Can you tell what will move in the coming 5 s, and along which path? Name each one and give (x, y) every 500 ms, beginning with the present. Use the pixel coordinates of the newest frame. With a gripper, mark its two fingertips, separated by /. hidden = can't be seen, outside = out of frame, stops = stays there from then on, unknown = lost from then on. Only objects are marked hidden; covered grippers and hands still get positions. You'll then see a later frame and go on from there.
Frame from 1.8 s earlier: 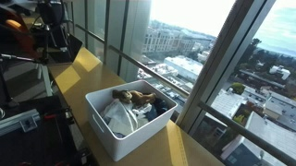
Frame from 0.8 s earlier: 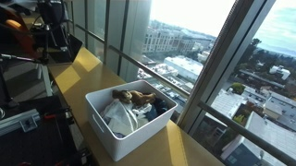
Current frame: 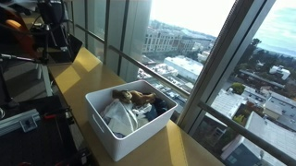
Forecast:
brown plush toy: (134, 97) (134, 97) (134, 97) (134, 97) (134, 99) (134, 100) (135, 102) (136, 94) (134, 68) (129, 34) hidden
white cloth: (124, 116) (124, 116) (124, 116) (124, 116) (124, 117) (123, 117) (123, 118) (124, 113) (126, 91) (122, 56) (109, 29)
dark blue garment: (156, 109) (156, 109) (156, 109) (156, 109) (156, 109) (156, 110) (155, 111) (154, 110) (150, 104) (144, 86) (126, 65)
pale peach cloth: hidden hidden hidden hidden hidden hidden hidden (113, 117) (114, 102) (115, 78) (99, 45)
gripper: (69, 57)/(70, 54) (72, 59)/(73, 56) (111, 64)/(107, 60) (136, 80)/(131, 74) (136, 108)/(133, 100) (135, 122)/(133, 114) (135, 119)/(134, 115) (135, 107)/(135, 107) (135, 79)/(135, 79) (132, 43)/(132, 43) (119, 1)/(119, 1)

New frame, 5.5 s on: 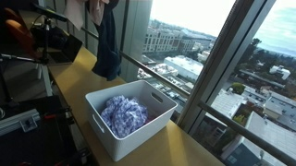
brown plush toy: hidden hidden hidden hidden (117, 22) (103, 42) (98, 57) (100, 71) (104, 78) (107, 81) (107, 82)
white cloth: (95, 0) (93, 4) (92, 9) (106, 25) (113, 43) (100, 64) (93, 76) (93, 84) (93, 86) stops
dark blue garment: (107, 41) (101, 43) (96, 47) (105, 57) (110, 66) (104, 72) (101, 75) stops
pale peach cloth: (83, 10) (83, 18) (85, 27) (100, 44) (106, 62) (92, 81) (87, 89) (86, 91) stops
gripper: outside outside outside (115, 12)/(115, 12) (122, 33)/(122, 33) (106, 53)/(106, 53) (100, 66)/(100, 66) (106, 82)/(106, 82) (110, 80)/(108, 77) (122, 69)/(118, 62) (132, 74)/(128, 66)

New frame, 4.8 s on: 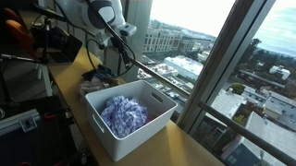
purple checkered shirt: (124, 116) (124, 116) (124, 117) (125, 118) (127, 116) (131, 113) (135, 107) (139, 82) (127, 49) (102, 42) (98, 70)
gripper: (128, 68)/(124, 61) (137, 92)/(133, 84) (131, 120)/(129, 111) (132, 128)/(130, 120) (135, 126)/(134, 122) (140, 116)/(140, 116) (146, 100)/(146, 100) (153, 68)/(153, 68) (139, 23)/(139, 23) (112, 25)/(112, 25) (107, 62)/(107, 62)

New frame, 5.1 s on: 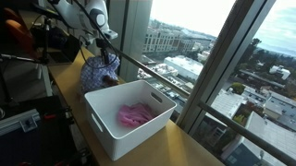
gripper: (107, 65)/(107, 65) (105, 80)/(105, 80) (114, 75)/(112, 72) (122, 69)/(119, 62) (123, 69)/(120, 62) (126, 68)/(123, 61) (144, 79)/(141, 72) (135, 98)/(134, 90) (128, 115)/(129, 106) (122, 121)/(124, 113) (122, 119)/(123, 116)

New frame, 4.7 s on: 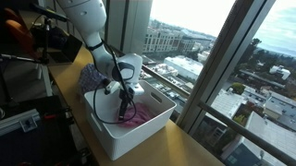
bright pink cloth: (135, 116) (140, 111) (152, 85) (148, 61) (132, 47) (118, 51) (106, 70) (98, 77) (97, 78) stops
gripper: (121, 120)/(123, 115) (125, 115)/(125, 114) (143, 80)/(143, 79) (142, 37)/(142, 36) (120, 18)/(119, 18) (110, 45)/(109, 44) (95, 69)/(95, 68) (80, 85)/(77, 83) (78, 72)/(70, 66) (87, 47)/(77, 41) (97, 51)/(86, 46)

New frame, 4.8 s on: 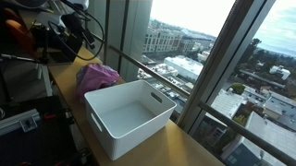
purple checkered shirt: (97, 80) (97, 80) (97, 80) (96, 82) (95, 84) (95, 83) (95, 81) (96, 79) (109, 71) (125, 60) (132, 48)
bright pink cloth: (96, 79) (96, 81) (96, 83) (94, 87) (92, 92) (92, 90) (96, 81) (100, 72) (115, 49) (133, 21) (144, 4)
gripper: (93, 48)/(82, 42) (104, 59)/(94, 55) (108, 78)/(98, 77) (101, 84)/(91, 82) (107, 100)/(99, 98) (105, 100)/(102, 99) (100, 97)/(100, 97) (103, 72)/(103, 72) (118, 43)/(118, 43) (146, 7)/(146, 7) outside

